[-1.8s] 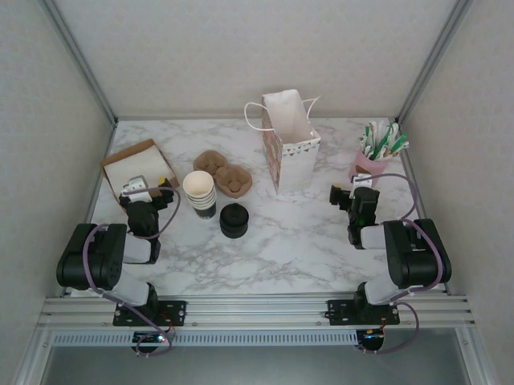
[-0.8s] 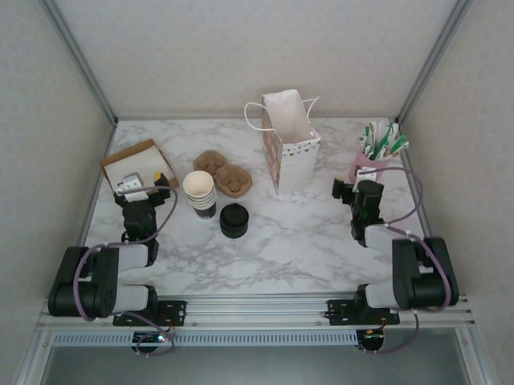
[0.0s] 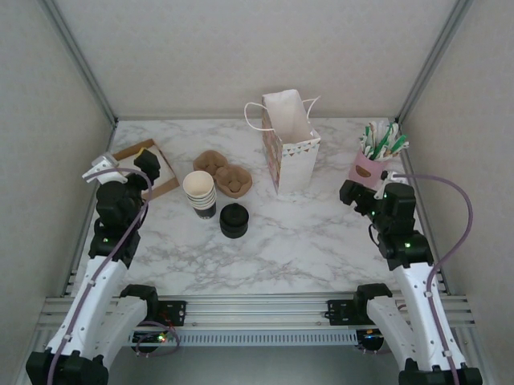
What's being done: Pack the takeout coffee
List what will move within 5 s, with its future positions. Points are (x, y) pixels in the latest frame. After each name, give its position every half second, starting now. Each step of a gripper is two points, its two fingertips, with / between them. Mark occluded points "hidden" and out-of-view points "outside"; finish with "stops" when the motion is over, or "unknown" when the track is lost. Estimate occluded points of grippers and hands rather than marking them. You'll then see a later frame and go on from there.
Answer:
black paper coffee cup: (199, 188) (199, 188) (199, 188) (199, 188) (199, 187) (197, 181) (194, 174) (206, 169) (232, 171) (272, 196) (282, 210)
robot's left gripper: (119, 167)/(143, 150) (139, 172)/(160, 153) (171, 179)/(192, 172) (179, 183)/(188, 181) (184, 184)/(184, 184) (183, 180)/(183, 180) (180, 172)/(180, 172) (176, 157)/(176, 157) (218, 163)/(218, 163) (260, 185)/(260, 185) (272, 202)/(272, 202)
robot's right gripper: (349, 184)/(376, 195) (329, 186)/(350, 200) (291, 200)/(313, 204) (276, 206)/(298, 205) (276, 206)/(298, 205) (276, 206)/(298, 205) (274, 206)/(298, 205) (277, 201)/(305, 200) (314, 191)/(345, 198) (340, 200)/(370, 214) (337, 203)/(366, 216)

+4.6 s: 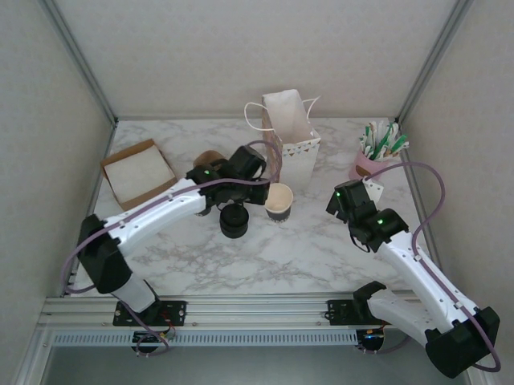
black paper coffee cup: (278, 202) (284, 212) (286, 217) stops
robot's left gripper: (264, 191)/(264, 191) (273, 203)/(273, 203) (274, 206)/(274, 206) (273, 208)/(278, 209) (261, 202)/(288, 206) (232, 197)/(258, 197) (198, 209)/(221, 201) (197, 225)/(210, 214) (201, 227)/(209, 221) stops
robot's right gripper: (340, 201)/(369, 214) (336, 203)/(365, 216) (334, 203)/(362, 215) (333, 203)/(362, 215) (328, 205)/(357, 214) (316, 196)/(345, 203) (264, 195)/(294, 191) (236, 203)/(264, 196) (226, 210)/(252, 204) (224, 212)/(249, 206) (224, 213)/(247, 208)

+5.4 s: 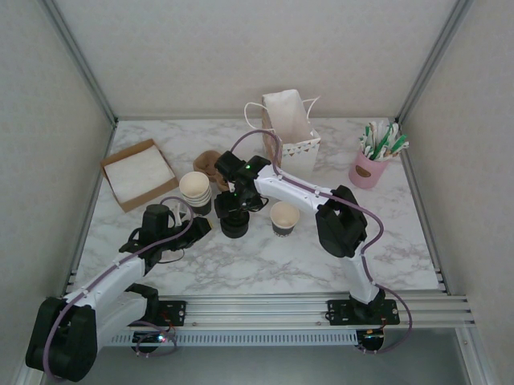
black plastic lid: (234, 216) (234, 216) (234, 216) (234, 216) (233, 215) (233, 215) (233, 216) (234, 214) (241, 207) (268, 208) (296, 211)
robot's left gripper: (203, 231)/(210, 225) (204, 231)/(211, 225) (207, 230)/(214, 224) (210, 232)/(216, 226) (210, 231)/(216, 225) (212, 229)/(218, 223) (213, 231)/(219, 224) (213, 232)/(219, 225) (209, 229)/(217, 221) (212, 219)/(227, 209) (229, 211)/(248, 206)
robot's right gripper: (224, 214)/(247, 209) (224, 216)/(246, 210) (225, 216)/(245, 211) (225, 215)/(244, 211) (223, 214)/(243, 210) (223, 214)/(243, 210) (224, 216)/(242, 212) (225, 214)/(244, 210) (229, 205)/(248, 201) (258, 205)/(279, 200) (295, 206)/(317, 205)

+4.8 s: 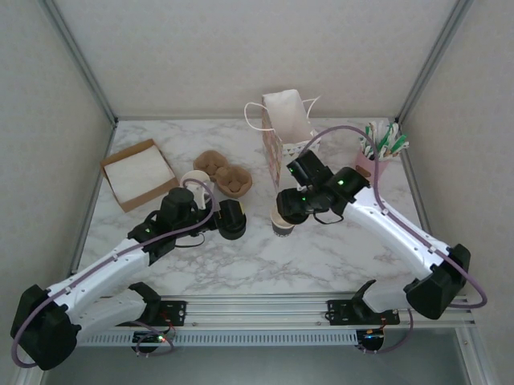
robot's left gripper: (223, 214)/(242, 207) (233, 206)/(252, 202) (232, 208)/(250, 205) stops
robot's right gripper: (284, 206)/(306, 203) (290, 209)/(312, 208) (278, 206)/(299, 204) (275, 211)/(296, 208) stops

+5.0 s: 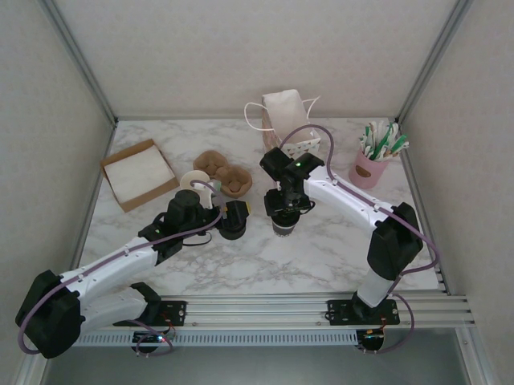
robot's left gripper: (230, 209)/(248, 206) (230, 209)/(248, 206) (236, 211)/(248, 209) (245, 214)/(248, 213) (246, 215)/(249, 214) stops

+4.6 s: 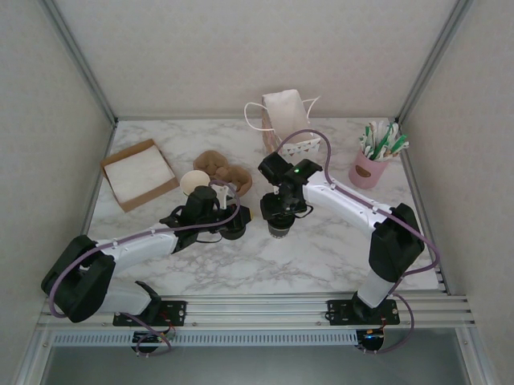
black paper coffee cup: (279, 221) (279, 221) (279, 221) (275, 225) (276, 228) (276, 228) (276, 227) (274, 226) stops
black plastic lid: (280, 215) (280, 215) (279, 216) (275, 219) (276, 224) (277, 224) (276, 223) (274, 221) stops
robot's left gripper: (249, 215)/(252, 214) (249, 215)/(252, 214) (248, 214)/(252, 213) (240, 208)/(244, 207) (240, 208)/(244, 207) (240, 209)/(244, 207) (251, 204)/(253, 203) (255, 207)/(257, 206) (255, 208)/(257, 208) (254, 210)/(256, 210) (252, 213)/(254, 212)
robot's right gripper: (270, 214)/(291, 210) (270, 216)/(290, 211) (269, 216)/(289, 211) (262, 222)/(282, 213) (261, 226)/(285, 215) (262, 222)/(286, 213) (297, 219)/(305, 219) (292, 223)/(299, 225) (288, 213)/(294, 214) (283, 207)/(290, 208) (291, 209)/(291, 209)

